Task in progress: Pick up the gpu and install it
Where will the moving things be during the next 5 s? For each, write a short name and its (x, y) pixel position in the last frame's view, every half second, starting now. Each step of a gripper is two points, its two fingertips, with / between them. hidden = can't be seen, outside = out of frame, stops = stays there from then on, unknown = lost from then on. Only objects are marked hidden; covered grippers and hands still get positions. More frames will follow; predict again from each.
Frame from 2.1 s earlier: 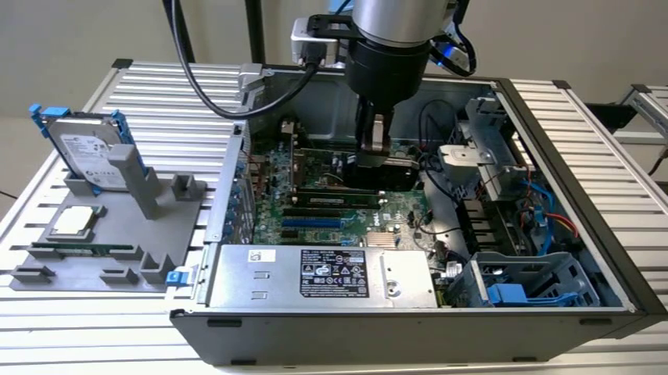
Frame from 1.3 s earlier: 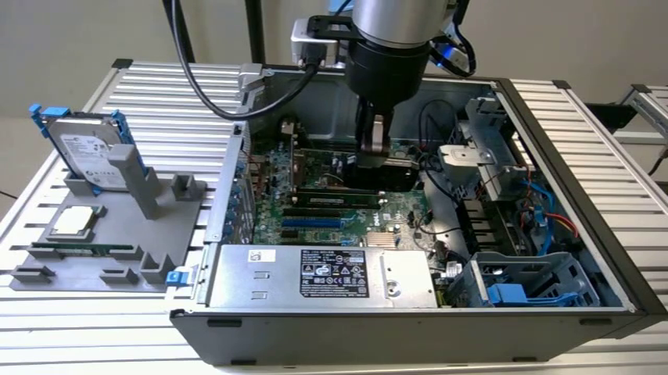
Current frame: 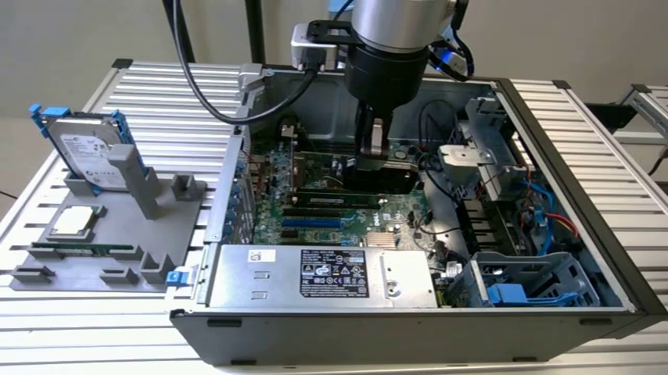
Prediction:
graphics card with black cooler: (353, 173) (353, 173) (352, 174) (350, 175) (349, 177) (347, 178) (344, 180) (339, 182) (334, 184) (330, 187) (327, 187)
black robot gripper: (369, 171)/(368, 166) (369, 171)/(368, 166) (369, 171)/(368, 166) (367, 173)/(366, 168) (365, 175)/(364, 170) (363, 176)/(362, 171) (360, 179)/(359, 174) (355, 181)/(354, 176) (350, 183)/(350, 178) (345, 186)/(345, 181) (342, 187)/(342, 182)

